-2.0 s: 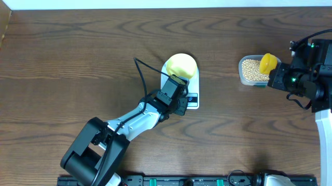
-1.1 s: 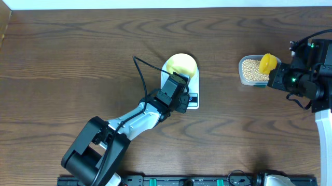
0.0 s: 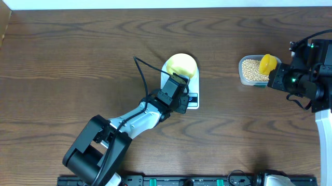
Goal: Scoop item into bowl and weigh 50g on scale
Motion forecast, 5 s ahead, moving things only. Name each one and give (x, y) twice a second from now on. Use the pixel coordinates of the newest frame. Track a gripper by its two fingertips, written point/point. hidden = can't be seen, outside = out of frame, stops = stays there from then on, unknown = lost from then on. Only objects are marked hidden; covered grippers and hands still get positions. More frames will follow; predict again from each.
yellow scoop: (269, 65) (268, 67) (268, 68) (267, 68) (266, 67) (263, 64) (262, 61) (263, 55) (264, 48) (266, 40) (263, 41)
robot's left gripper: (183, 98)/(183, 98) (183, 98)/(184, 98) (182, 98)/(183, 99) (182, 99)/(183, 99) (171, 86)/(172, 86) (114, 96)/(122, 96) (100, 107)/(130, 106) (104, 108)/(132, 108) (123, 93)/(151, 94) (158, 93)/(180, 101) (177, 103)/(177, 103)
robot's right gripper: (271, 74)/(271, 74) (271, 76)/(271, 76) (271, 76)/(271, 76) (270, 77)/(270, 77) (268, 75)/(268, 75) (267, 70)/(267, 70) (267, 72)/(267, 72) (267, 68)/(267, 68) (270, 57)/(270, 57) (270, 51)/(270, 51) (265, 53)/(265, 53)

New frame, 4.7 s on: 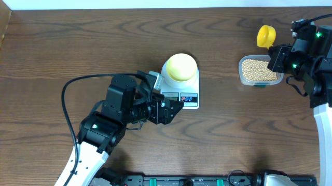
yellow scoop: (267, 38) (261, 43) (259, 46) stops
robot's left gripper: (167, 98)/(182, 104) (178, 108)/(179, 108) (182, 104)/(183, 104) (182, 100)/(183, 100) (182, 98)/(183, 98) (184, 95)/(185, 95) (184, 97)/(184, 97) (183, 97)/(184, 98) stops
robot's right gripper: (270, 50)/(270, 50) (264, 56)/(264, 56) stops

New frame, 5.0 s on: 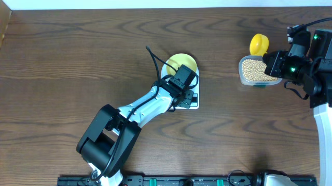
yellow scoop: (259, 45) (259, 46) (260, 44) (260, 42) (260, 41) (261, 40) (262, 36) (262, 36) (261, 38) (261, 40) (261, 41)
robot's left gripper: (182, 99)/(183, 99) (178, 103)/(178, 103) (143, 86)/(158, 88) (82, 107)/(115, 102) (84, 114)/(117, 110) (87, 103)/(119, 98) (100, 62)/(131, 55) (155, 70)/(170, 72) (172, 93)/(173, 93) (173, 95)/(174, 95) (180, 95)/(180, 95)
robot's right gripper: (264, 57)/(264, 57) (264, 57)/(264, 57) (264, 58)/(264, 58) (265, 55)/(265, 55) (265, 53)/(265, 53) (266, 52)/(266, 52) (267, 47)/(267, 47) (267, 49)/(267, 49) (266, 53)/(266, 53) stops

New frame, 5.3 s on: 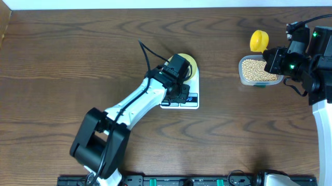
yellow scoop: (260, 42) (260, 41) (260, 41) (260, 41) (260, 41) (260, 41) (260, 42) (260, 43) (259, 45) (259, 47) (257, 53)
robot's left gripper: (180, 96)/(181, 96) (181, 95)/(182, 95) (185, 98)/(185, 98) (183, 97)/(184, 98) (183, 97)/(184, 97) (183, 98)/(184, 98) (183, 98)/(184, 98) (183, 99)/(184, 99) (181, 90)/(185, 91) (125, 83)/(152, 82) (93, 88)/(121, 80)

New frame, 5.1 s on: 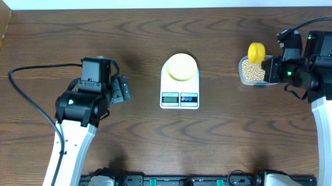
yellow scoop: (257, 54) (256, 54) (256, 54) (256, 51) (257, 45) stops
robot's left gripper: (94, 93)/(121, 86) (98, 97)/(124, 91) (98, 97)/(125, 92) (115, 64)/(137, 51) (140, 80)/(150, 69) (174, 94)/(175, 94) (182, 96)/(183, 96) (181, 92)/(182, 92) (181, 95)/(182, 95) (182, 98)/(183, 98) (183, 98)/(184, 98)
robot's right gripper: (263, 65)/(263, 65) (261, 68)/(261, 68) (261, 68)/(261, 68) (264, 56)/(264, 56) (263, 54)/(263, 54) (262, 57)/(262, 57) stops

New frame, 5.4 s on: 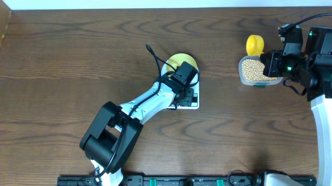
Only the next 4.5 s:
yellow scoop: (256, 47) (255, 47) (255, 47) (256, 44) (257, 38) (257, 42) (259, 43) (257, 40) (250, 34) (244, 32)
robot's left gripper: (182, 98)/(183, 99) (182, 98)/(183, 99) (183, 98)/(183, 98) (164, 88)/(185, 91) (102, 90)/(132, 85) (98, 89)/(129, 83) (98, 89)/(128, 83) (98, 89)/(128, 83) (98, 89)/(128, 83) (93, 96)/(124, 90)
robot's right gripper: (262, 57)/(262, 57) (261, 58)/(261, 58) (261, 57)/(261, 57) (261, 58)/(261, 58) (263, 51)/(263, 51) (261, 63)/(261, 63) (263, 55)/(263, 55) (264, 51)/(264, 51) (261, 42)/(261, 42) (253, 38)/(253, 38)

